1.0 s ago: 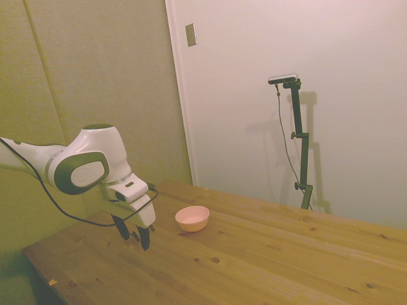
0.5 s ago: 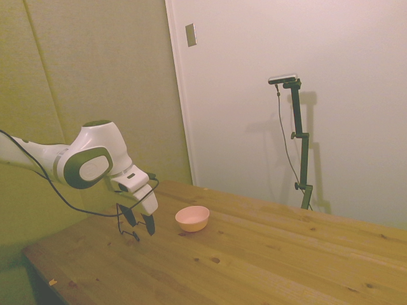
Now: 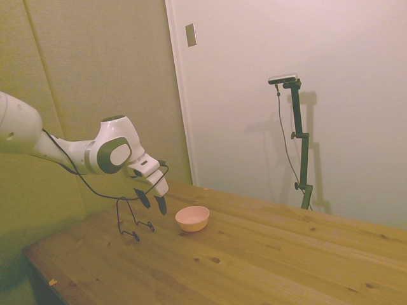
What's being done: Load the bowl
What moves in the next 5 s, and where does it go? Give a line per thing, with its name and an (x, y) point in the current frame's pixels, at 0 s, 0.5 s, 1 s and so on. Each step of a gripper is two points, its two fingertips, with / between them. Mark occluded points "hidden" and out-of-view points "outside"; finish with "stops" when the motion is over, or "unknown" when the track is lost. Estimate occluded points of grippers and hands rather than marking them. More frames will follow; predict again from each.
pink bowl: (192, 219) (192, 219) (192, 219) (192, 219) (192, 219) (192, 219) (184, 213) (154, 215) (141, 209) (130, 202) (129, 204)
gripper: (164, 211)/(149, 205) (178, 210)/(165, 204) (188, 215)/(176, 209) (189, 216)/(178, 211) (187, 216)/(181, 213) (185, 214)/(184, 213) (171, 203)/(171, 203) (144, 204)/(144, 204) (130, 195)/(130, 195) (122, 188)/(122, 188) (117, 191)/(117, 191)

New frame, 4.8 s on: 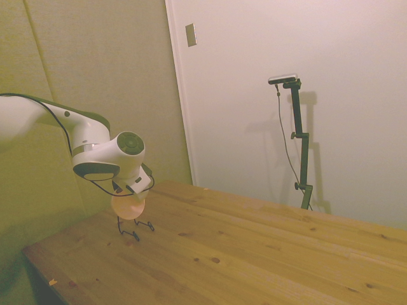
pink bowl: (128, 203) (130, 206) (131, 209) (133, 210) (134, 212) (135, 214) (135, 214) (135, 215) stops
gripper: (119, 190)/(119, 190) (118, 194)/(118, 194) (122, 196)/(122, 196) (124, 197)/(124, 197) (124, 199)/(124, 199) (126, 200)/(126, 200) (126, 200)/(126, 200) (125, 202)/(125, 202) (123, 207)/(121, 205) (127, 208)/(118, 200) (131, 208)/(116, 193)

